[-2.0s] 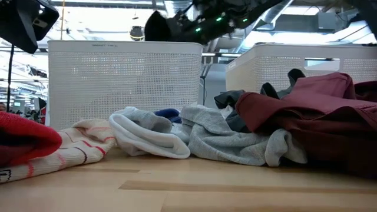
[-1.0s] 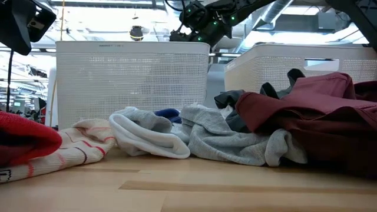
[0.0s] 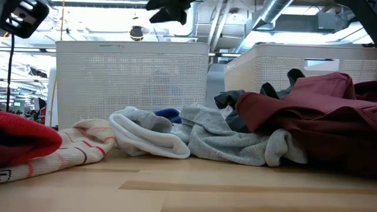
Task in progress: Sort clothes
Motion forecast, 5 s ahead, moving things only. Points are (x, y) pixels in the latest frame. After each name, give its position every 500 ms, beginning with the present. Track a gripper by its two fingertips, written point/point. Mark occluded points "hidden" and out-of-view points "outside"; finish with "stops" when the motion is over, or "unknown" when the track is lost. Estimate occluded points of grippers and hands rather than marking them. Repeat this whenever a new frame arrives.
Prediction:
red and maroon sock: (24, 139) (24, 139) (24, 139) (24, 139) (24, 134) (19, 77) hidden (5, 24) (53, 107) (65, 129) (66, 130)
cream and maroon striped sock: (60, 151) (60, 151) (60, 151) (60, 151) (61, 150) (49, 138) (12, 93) (18, 73) (29, 143) (30, 161) (28, 160)
left gripper: (0, 40)/(0, 35) (0, 74)/(0, 71) (0, 91)/(0, 88) (1, 124)/(0, 125) (0, 144)/(0, 145) (0, 84)/(0, 85) outside (18, 15)/(6, 15) (22, 17)/(1, 12) (17, 49)/(0, 45) (8, 88)/(0, 86)

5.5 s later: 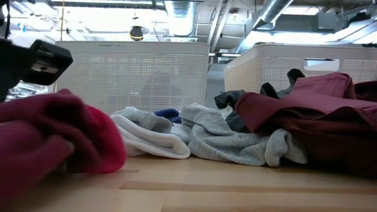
red and maroon sock: (66, 131) (56, 133) (54, 120) (83, 85) (130, 40) (172, 3) (194, 3) (216, 2) (238, 1) (258, 1) (270, 1)
cream and maroon striped sock: (27, 159) (22, 156) (24, 155) (26, 153) (27, 150) stops
left gripper: (0, 127)/(0, 127) (0, 129)/(0, 130) (7, 96)/(1, 97) outside outside outside outside outside outside (64, 16)/(45, 15) (59, 23)/(38, 21)

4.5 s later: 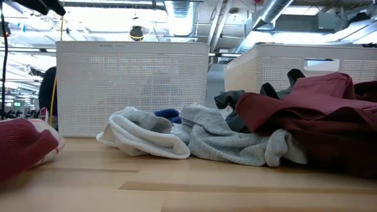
red and maroon sock: (257, 1) (269, 1) (278, 1) (280, 2) hidden hidden hidden hidden hidden hidden hidden
left gripper: (64, 15)/(45, 15) (59, 23)/(38, 21) (60, 21)/(38, 17) (60, 16)/(36, 11) (58, 16)/(33, 9) (52, 15)/(24, 6) (44, 19)/(16, 10) (29, 29)/(1, 20) (28, 67)/(0, 60) (33, 113)/(0, 110) (34, 132)/(2, 131)
right gripper: outside outside outside outside (289, 68)/(293, 69) (287, 74)/(299, 76) (282, 62)/(302, 67) (281, 35)/(287, 44) (277, 1)/(287, 5) (266, 0)/(279, 0) (238, 3)/(254, 1)

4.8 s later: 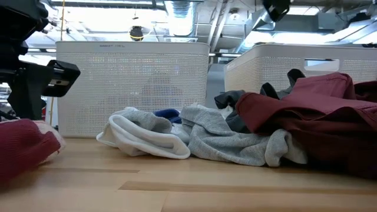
cream and maroon striped sock: (28, 148) (27, 147) (27, 147) (26, 147) (46, 115) (96, 35) (126, 4) (136, 4) (139, 3) (140, 3) hidden
left gripper: (35, 131)/(0, 130) (32, 134)/(5, 134) (29, 138)/(9, 139) (26, 140)/(12, 141) (25, 140)/(13, 141) outside (109, 0)/(103, 0) (113, 0)/(107, 0) (117, 0)/(111, 0) (117, 0)/(111, 0) (119, 0)/(106, 0)
right gripper: (244, 0)/(259, 0) (226, 8)/(242, 3) (208, 16)/(225, 7) (187, 24)/(208, 10) (172, 29)/(197, 12) outside outside outside outside outside outside

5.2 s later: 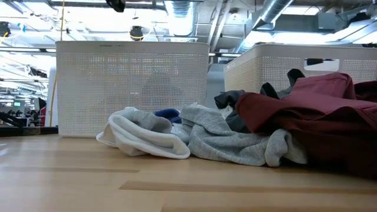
cream and maroon striped sock: hidden hidden (171, 3) (175, 7) (164, 25) hidden hidden (199, 39) (245, 41) hidden hidden
left gripper: (121, 0)/(103, 0) (109, 0)/(82, 0) (75, 9)/(42, 0) (50, 32)/(12, 19) (56, 44)/(15, 31) (54, 46)/(15, 33) (49, 80)/(6, 73) (38, 99)/(1, 95) stops
right gripper: outside outside outside outside (167, 16)/(168, 19) (168, 59)/(173, 62) (169, 59)/(174, 61) (191, 30)/(195, 33) (245, 25)/(249, 26) (270, 47)/(275, 47) (274, 71)/(284, 71)

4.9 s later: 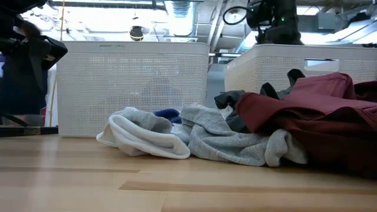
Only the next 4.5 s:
gray sock with white cuff: (147, 134) (147, 134) (147, 134) (147, 134) (144, 137) (141, 140) (139, 140) stops
white sock: (147, 131) (147, 131) (147, 131) (147, 131) (148, 128) (148, 124) (149, 94) (126, 78) (134, 47) (123, 33)
navy blue sock: (167, 119) (167, 119) (167, 119) (167, 119) (167, 118) (167, 117) (151, 108) (163, 119) (167, 122) (167, 122)
left gripper: (39, 98)/(0, 94) (39, 98)/(0, 94) (57, 75)/(12, 67) (86, 106)/(52, 106) (101, 117)/(80, 120) (113, 123)/(105, 127) (122, 62)/(118, 67) (126, 9)/(121, 10) outside outside
right gripper: (276, 72)/(282, 72) (268, 66)/(295, 67) (260, 25)/(269, 33) outside outside (227, 0)/(238, 12) outside outside (152, 6)/(154, 0) outside

